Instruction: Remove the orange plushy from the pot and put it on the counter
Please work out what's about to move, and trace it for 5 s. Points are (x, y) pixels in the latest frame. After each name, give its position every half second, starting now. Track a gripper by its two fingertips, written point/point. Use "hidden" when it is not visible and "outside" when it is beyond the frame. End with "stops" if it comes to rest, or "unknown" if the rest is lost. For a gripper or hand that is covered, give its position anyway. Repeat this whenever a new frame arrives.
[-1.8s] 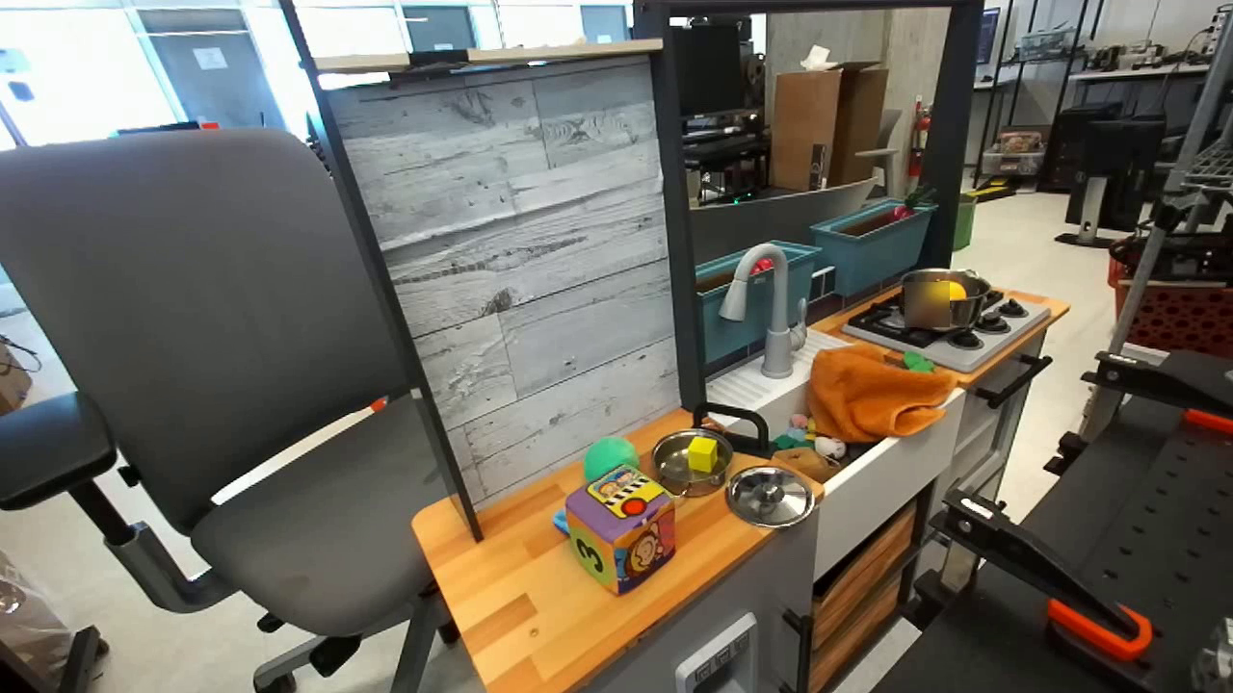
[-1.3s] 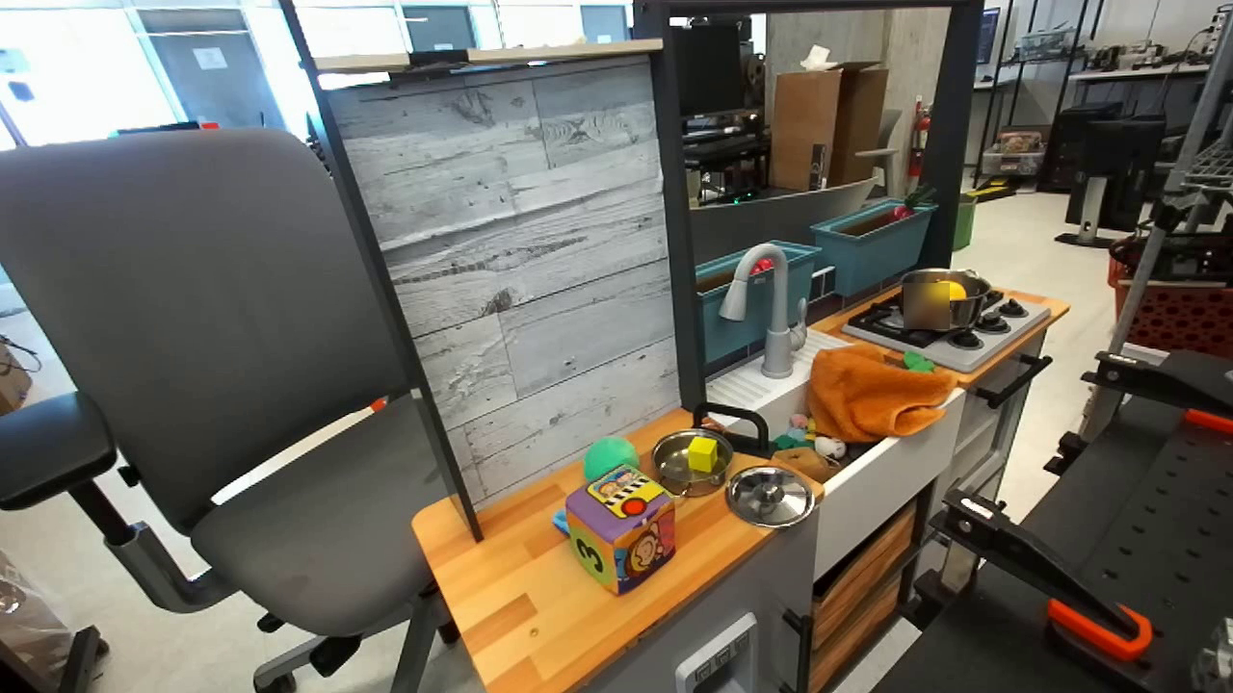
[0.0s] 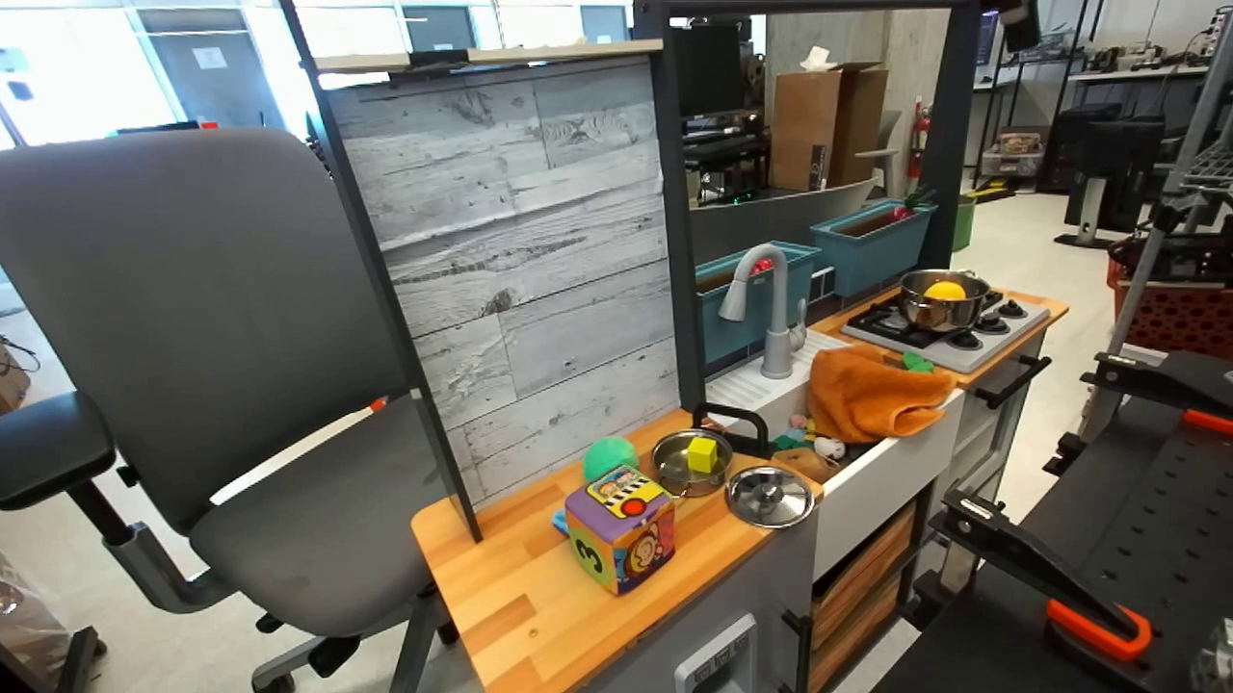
gripper: outside/(1028, 43) (1080, 39)/(1037, 73) (997, 64)/(945, 70) (984, 68)/(931, 73) (980, 101)/(925, 100) (961, 168)/(901, 170) (977, 219)/(913, 225) (1019, 259)/(951, 267) (1012, 257)/(946, 264) (1012, 265)/(948, 271) (1000, 266)/(936, 271)

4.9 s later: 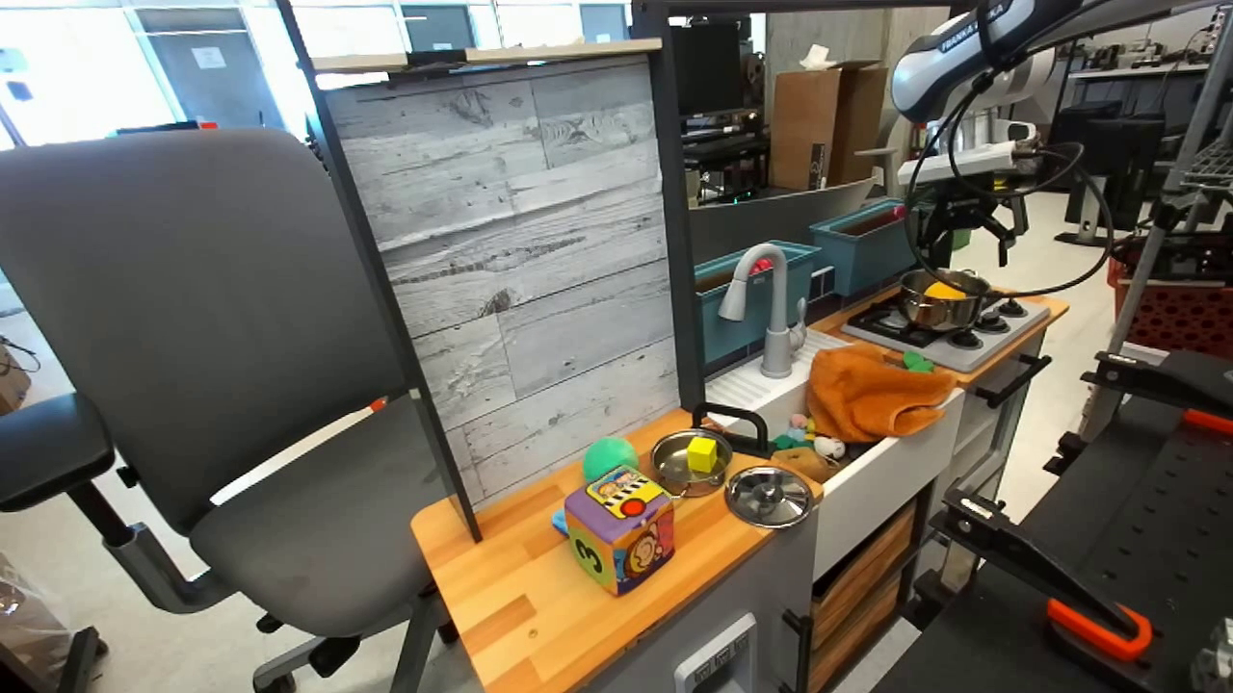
orange plushy: (946, 295) (949, 284) (951, 274) (945, 262) (902, 253) (862, 286) (850, 323) (849, 329) (853, 328) (858, 337) (858, 338)
gripper: (1004, 265)/(940, 270) (983, 290)/(924, 290) (972, 294)/(938, 294) (961, 253)/(946, 252) (908, 248)/(894, 248) (868, 282)/(854, 284) (850, 324)/(839, 330) (842, 320)/(835, 329) (848, 321)/(841, 337) (856, 320)/(840, 361) (855, 317)/(838, 361)

